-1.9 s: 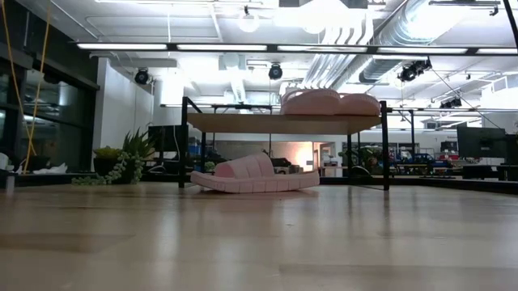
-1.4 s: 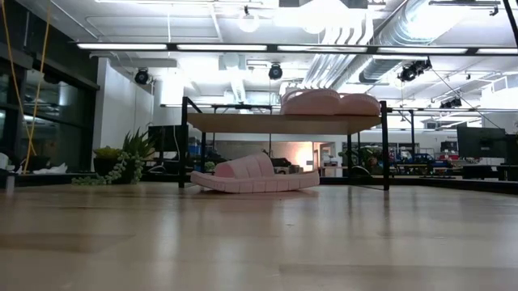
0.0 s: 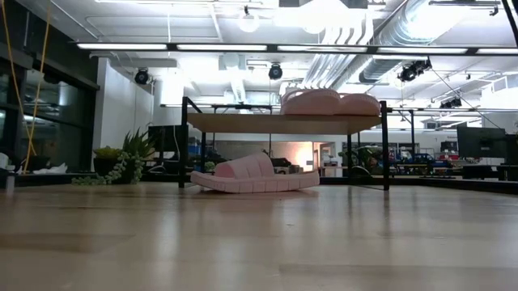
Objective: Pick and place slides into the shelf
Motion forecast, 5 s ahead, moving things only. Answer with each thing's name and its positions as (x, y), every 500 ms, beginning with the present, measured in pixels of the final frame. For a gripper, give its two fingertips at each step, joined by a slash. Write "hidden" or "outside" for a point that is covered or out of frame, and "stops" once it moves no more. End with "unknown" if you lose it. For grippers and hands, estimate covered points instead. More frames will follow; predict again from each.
pink slide sandal: hidden hidden (243, 0) (232, 18) (221, 37) (214, 56) (211, 72) (214, 76) (216, 81) (218, 85) (217, 87)
robot's left gripper: outside outside outside outside (204, 13)/(203, 15) (204, 28)/(204, 32) (203, 57)/(203, 61) (213, 59)/(212, 63) (211, 65)/(210, 68) (215, 71)/(215, 74) (210, 78)/(209, 83)

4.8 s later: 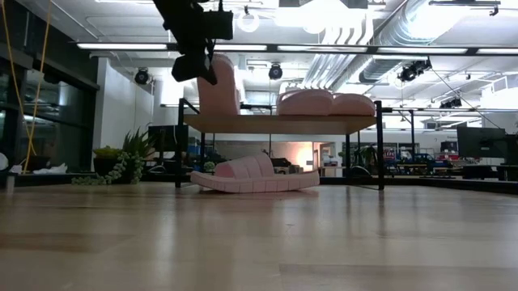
pink slide sandal: (218, 86) (215, 90) (214, 92) (213, 95) (212, 99) stops
robot's left gripper: (213, 76)/(213, 80) (206, 83)/(205, 87) (207, 85)/(205, 92) (203, 85)/(199, 98) (200, 94)/(193, 105) (193, 98)/(186, 108) (197, 94)/(184, 103) (196, 84)/(184, 96) (185, 80)/(174, 95) (186, 77)/(177, 93) (186, 83)/(180, 98)

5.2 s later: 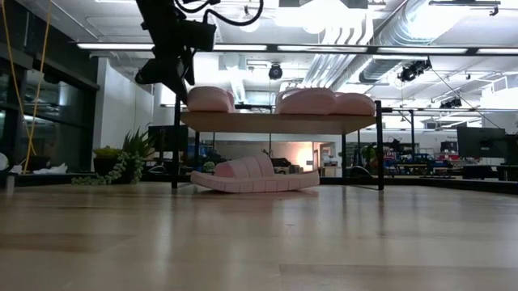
robot's left gripper: (191, 83)/(185, 98) (187, 83)/(181, 98) (181, 82)/(175, 98) (186, 76)/(181, 92) (180, 57)/(177, 72) (189, 39)/(183, 52) (179, 80)/(171, 94) (209, 79)/(202, 96) (224, 126)/(216, 143) (237, 140)/(230, 157) (237, 145)/(230, 160)
robot's right gripper: outside outside outside outside outside outside outside/(263, 10) outside/(259, 7) outside outside outside

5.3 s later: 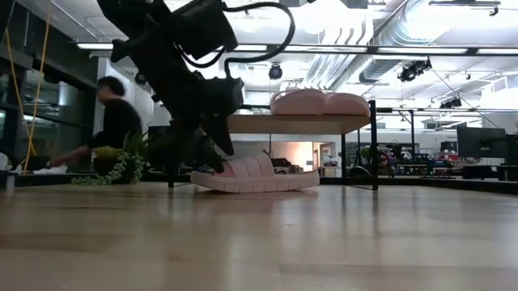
pink slide sandal: (254, 176) (255, 176) (259, 176) (265, 175) (270, 174) (271, 172) (270, 170) (267, 166) (262, 157) (262, 120) (266, 86)
robot's left gripper: (233, 153)/(225, 168) (237, 151)/(230, 165) (238, 162)/(231, 178) (252, 151)/(247, 168) (265, 146)/(261, 164) (267, 148)/(264, 162) (264, 152)/(263, 153) (259, 143)/(259, 143) (251, 124)/(251, 124) (262, 84)/(262, 84) (265, 48)/(265, 48)
robot's right gripper: outside outside outside outside outside outside outside outside (272, 3)/(277, 10) outside/(295, 5) outside/(300, 1)

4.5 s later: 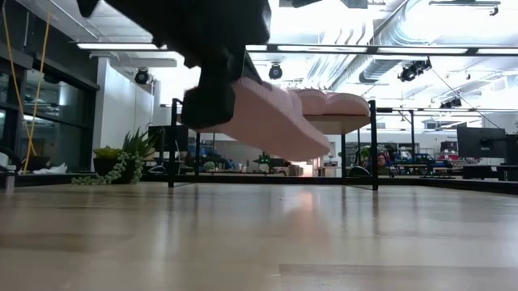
pink slide sandal: (262, 120) (266, 86) (268, 57) (269, 37) (265, 32) (254, 40) (243, 50) (241, 64) (239, 78) (243, 74) (246, 72)
robot's left gripper: (262, 84)/(262, 84) (265, 48)/(265, 48) (259, 14)/(259, 14) outside outside outside (240, 16)/(240, 16) (238, 38)/(238, 38) (234, 49)/(234, 49) (237, 50)/(237, 50) (252, 37)/(252, 37)
robot's right gripper: outside/(295, 5) outside/(300, 1) outside/(303, 1) outside/(309, 5) outside/(309, 5) (305, 1)/(311, 7) (312, 7)/(318, 13) outside outside stops

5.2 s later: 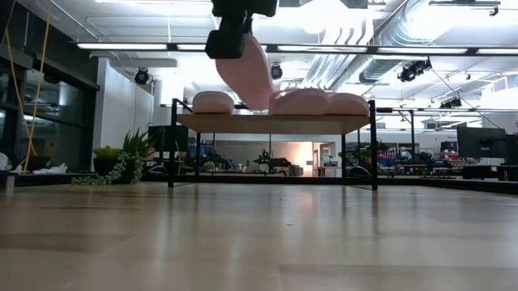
pink slide sandal: (245, 73) (247, 76) (249, 80) (249, 84) stops
robot's left gripper: (249, 37)/(249, 37) (245, 38)/(245, 38) (253, 49)/(253, 49) (254, 52)/(254, 52) (250, 63)/(250, 64) (256, 53)/(253, 70) (270, 11)/(271, 37) (242, 7)/(244, 29) (214, 26)/(210, 34) (205, 56)/(204, 56) (209, 63)/(209, 63)
robot's right gripper: outside outside outside outside outside outside outside outside outside (326, 5)/(330, 9) (326, 6)/(330, 11)

